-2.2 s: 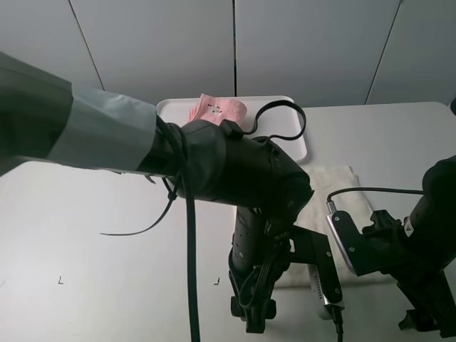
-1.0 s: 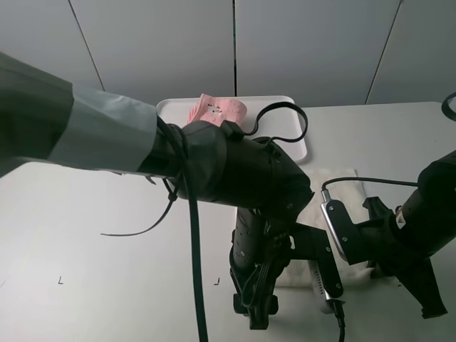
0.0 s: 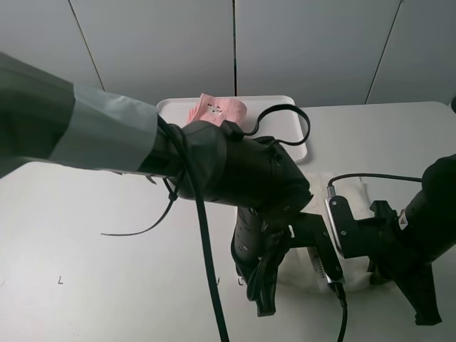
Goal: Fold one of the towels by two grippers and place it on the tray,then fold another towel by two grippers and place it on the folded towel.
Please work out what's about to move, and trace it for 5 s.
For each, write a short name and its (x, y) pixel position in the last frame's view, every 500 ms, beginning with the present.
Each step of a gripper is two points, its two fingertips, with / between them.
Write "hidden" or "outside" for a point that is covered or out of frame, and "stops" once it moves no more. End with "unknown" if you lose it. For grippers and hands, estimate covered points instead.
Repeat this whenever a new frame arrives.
cream towel: (308, 232) (308, 217) (305, 203) (307, 188) (315, 173) (313, 178) (311, 183) (309, 189) stops
left gripper: (243, 278)/(243, 274) (243, 235)/(243, 231) (245, 206)/(245, 202) (246, 185)/(245, 181) (245, 161)/(245, 157) (232, 158)/(245, 160) (218, 155)/(245, 164) (205, 153)/(244, 168) (207, 163)/(248, 176) (207, 174)/(247, 186) (206, 183)/(246, 194)
right gripper: (370, 272)/(371, 281) (369, 238)/(370, 245) (361, 210)/(363, 216) (365, 179)/(367, 183) (380, 142)/(383, 145) (364, 142)/(370, 147) (348, 141)/(358, 150) (332, 141)/(345, 152) (342, 159)/(391, 152) (347, 174)/(395, 165) (347, 173)/(394, 164)

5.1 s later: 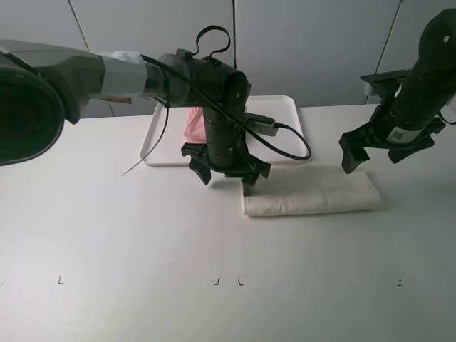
right gripper: (347, 173)/(394, 163) (354, 181)/(401, 174) (354, 194)/(400, 188) (353, 195)/(397, 191) (353, 194)/(395, 190) (353, 194)/(392, 192) (353, 195)/(388, 194) (352, 197)/(385, 198) (355, 199)/(379, 196) (356, 198)/(364, 195) (358, 175)/(364, 172)

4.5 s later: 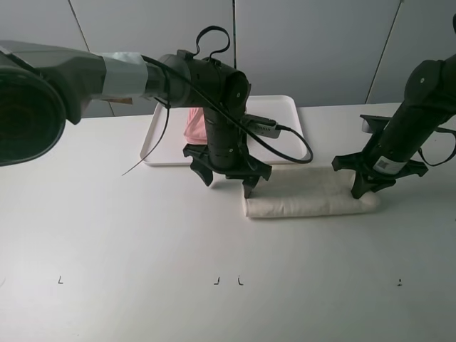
cream towel: (309, 192) (309, 185) (295, 186) (282, 187) (280, 188) (276, 186) (275, 186) (275, 185) (275, 185) (277, 175) (280, 159)
left gripper: (208, 186)/(247, 198) (209, 187)/(247, 199) (208, 187)/(247, 199) (208, 187)/(247, 199) (209, 178)/(248, 189) (213, 145)/(253, 152) (208, 132)/(248, 136) (211, 132)/(250, 135) (214, 133)/(253, 135) (215, 133)/(253, 137) (216, 135)/(254, 141)
right gripper: (356, 198)/(363, 194) (356, 175)/(362, 172) (317, 177)/(323, 174) (280, 178)/(285, 177) (277, 180)/(282, 178) (273, 176)/(279, 175) (266, 152)/(284, 166) (284, 155)/(306, 173) (287, 178)/(310, 196) (289, 169)/(305, 181) (294, 151)/(299, 156)

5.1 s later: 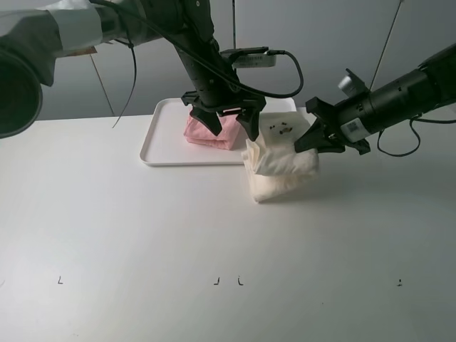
cream towel: (280, 156) (290, 69) (212, 37) (212, 85) (214, 91) (216, 98) (218, 104) stops
left gripper: (217, 135)/(254, 141) (182, 141)/(223, 149) (175, 170)/(197, 177) (174, 169)/(197, 176) (159, 151)/(181, 158) (143, 134)/(164, 140) (128, 116)/(148, 123) outside outside outside outside
right gripper: (295, 148)/(298, 152) (303, 61)/(305, 65) (225, 26)/(227, 31) (220, 76)/(222, 79) (239, 67)/(256, 71) (258, 59)/(289, 63) (278, 51)/(323, 55) (368, 86)/(421, 91) outside outside outside

